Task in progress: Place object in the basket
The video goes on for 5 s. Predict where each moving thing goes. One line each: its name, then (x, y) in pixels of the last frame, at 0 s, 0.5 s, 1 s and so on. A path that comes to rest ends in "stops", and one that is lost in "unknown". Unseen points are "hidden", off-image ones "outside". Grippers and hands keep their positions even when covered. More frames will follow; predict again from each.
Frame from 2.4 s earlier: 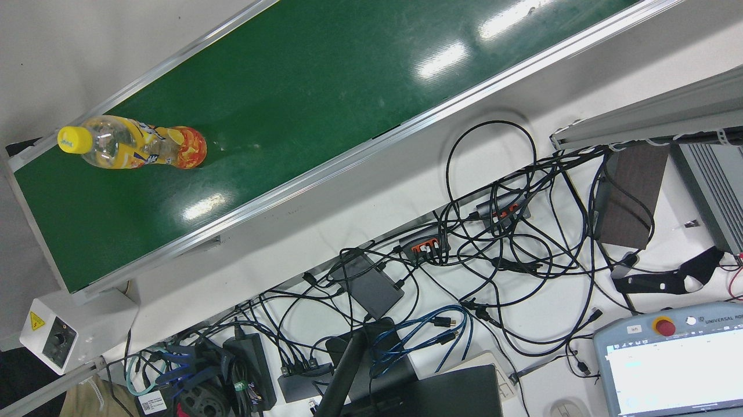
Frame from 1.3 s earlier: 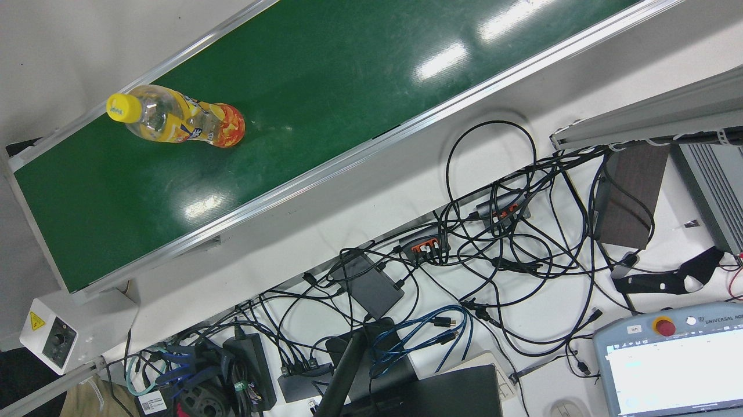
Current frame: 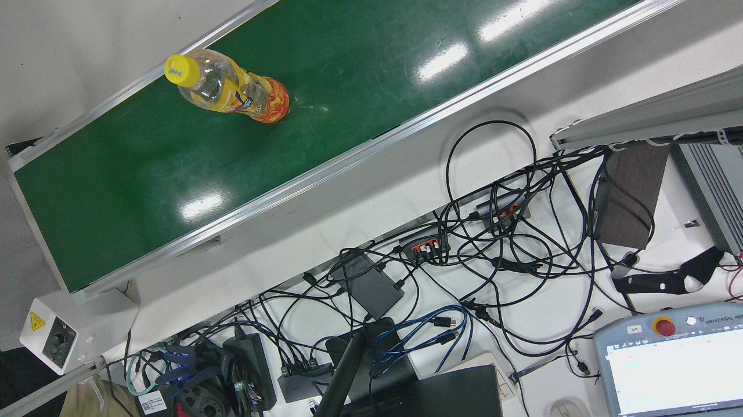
plastic bottle with yellow cap: (228, 87) (239, 80) (263, 65) (287, 51) (315, 35) (345, 16) (360, 9) (389, 5) (420, 2) (445, 0) hidden

